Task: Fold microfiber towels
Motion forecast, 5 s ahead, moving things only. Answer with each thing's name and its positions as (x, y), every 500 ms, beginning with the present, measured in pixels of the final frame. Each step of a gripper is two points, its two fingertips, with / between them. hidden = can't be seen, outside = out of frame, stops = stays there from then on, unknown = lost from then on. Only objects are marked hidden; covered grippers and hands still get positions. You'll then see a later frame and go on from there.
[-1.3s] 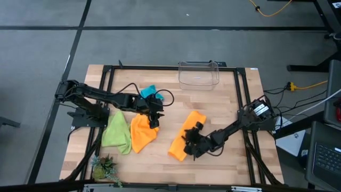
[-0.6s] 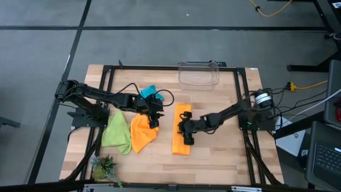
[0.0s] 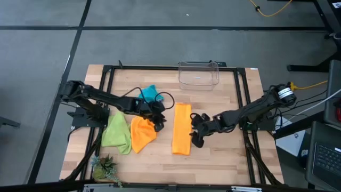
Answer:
robot's left gripper: (165, 118)/(167, 121) (169, 122)/(170, 125) (174, 122)/(176, 124) (173, 126)/(175, 127) (176, 127)/(178, 128) (175, 125)/(176, 126) (178, 124)/(178, 124) (180, 122)/(180, 122) (177, 120)/(177, 120) (177, 119)/(177, 119) (176, 133)/(176, 133)
robot's right gripper: (190, 134)/(192, 129) (192, 132)/(197, 128) (190, 128)/(195, 126) (187, 130)/(192, 128) (184, 128)/(189, 126) (186, 126)/(187, 126) (185, 125)/(185, 125) (183, 120)/(184, 120) (185, 116)/(185, 116) (185, 116)/(185, 116) (182, 130)/(182, 130)

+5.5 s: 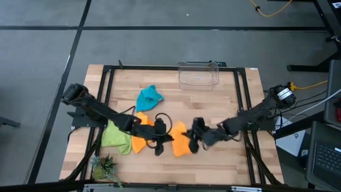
folded orange microfiber towel: (181, 139) (182, 118) (180, 119) (179, 119) (178, 119) (179, 131) stops
robot's left gripper: (174, 139)/(174, 139) (171, 117)/(172, 121) (165, 109)/(167, 114) (161, 103)/(163, 107) (169, 118)/(170, 122) (170, 120)/(171, 125) (169, 125)/(170, 129) (170, 126)/(171, 131) stops
robot's right gripper: (182, 133)/(182, 132) (178, 114)/(181, 111) (178, 114)/(181, 110) (180, 118)/(183, 113) (187, 132)/(187, 126) (184, 151)/(183, 146) (179, 130)/(180, 124) (179, 128)/(181, 123) (182, 129)/(183, 124) stops

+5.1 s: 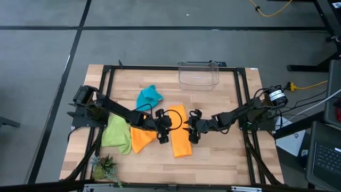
robot's left gripper: (172, 124)/(173, 129) (171, 129)/(173, 132) (169, 124)/(171, 127) (169, 126)/(170, 130) (172, 131)/(170, 135) (173, 137)/(170, 140) (176, 140)/(174, 141) (174, 141)/(171, 143) (174, 141)/(172, 143) (177, 141)/(173, 144) (177, 141)/(173, 144)
robot's right gripper: (183, 129)/(184, 124) (186, 126)/(189, 122) (188, 122)/(191, 119) (187, 123)/(189, 118) (194, 140)/(191, 134) (194, 142)/(191, 138) (193, 142)/(189, 139) (192, 142)/(189, 139) (192, 143)/(189, 140) (190, 143)/(186, 140) (187, 144)/(184, 141)

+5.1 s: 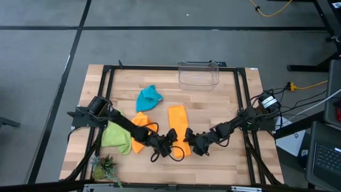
folded orange microfiber towel: (180, 131) (180, 131) (180, 131) (180, 131) (181, 134) (182, 136) (184, 136) (186, 135) stops
robot's left gripper: (177, 140)/(174, 144) (176, 141)/(174, 144) (175, 143)/(175, 143) (174, 144)/(174, 144) (172, 149)/(172, 149) (166, 147)/(166, 147) (168, 158)/(168, 158) (178, 145)/(178, 145) stops
robot's right gripper: (187, 143)/(183, 141) (186, 143)/(184, 141) (185, 143)/(185, 142) (184, 143)/(184, 143) (184, 151)/(184, 151) (186, 153)/(187, 153) (185, 151)/(185, 151) (183, 149)/(183, 149) (183, 149)/(184, 148) (183, 146)/(185, 143) (189, 134)/(190, 129)

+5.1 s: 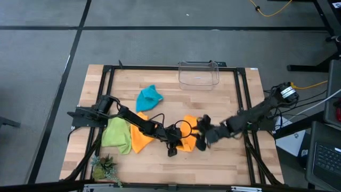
folded orange microfiber towel: (188, 134) (189, 134) (190, 131) (190, 129) (190, 129) (191, 128) (192, 127) (193, 126) stops
robot's left gripper: (181, 145)/(181, 145) (184, 144)/(184, 146) (185, 141)/(185, 143) (186, 140)/(186, 143) (186, 140)/(186, 143) (186, 140)/(186, 142) (187, 140)/(187, 142) (184, 143)/(184, 146) (180, 123)/(179, 126) (187, 129)/(187, 130) (189, 133)/(189, 133)
robot's right gripper: (190, 135)/(191, 130) (188, 148)/(189, 143) (184, 143)/(187, 138) (184, 139)/(187, 135) (187, 137)/(191, 133) (188, 135)/(189, 134) (189, 134)/(189, 134) (191, 130)/(192, 130) (192, 134)/(192, 134) (195, 132)/(195, 132) (196, 127)/(196, 127)

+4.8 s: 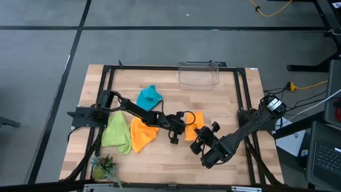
robot's left gripper: (189, 131)/(189, 131) (188, 134)/(188, 134) (188, 135)/(188, 135) (188, 135)/(188, 135) (188, 135)/(188, 136) (188, 135)/(188, 136) (188, 135)/(188, 135) (187, 130)/(187, 132) (188, 125)/(188, 127) (193, 120)/(193, 121) (192, 118)/(192, 120)
robot's right gripper: (195, 130)/(195, 129) (195, 123)/(195, 123) (199, 116)/(199, 116) (199, 113)/(199, 113) (197, 112)/(199, 111) (197, 116)/(203, 112) (196, 124)/(202, 120) (197, 124)/(203, 120) (202, 118)/(208, 113) (200, 127)/(205, 122) (194, 131)/(198, 125)

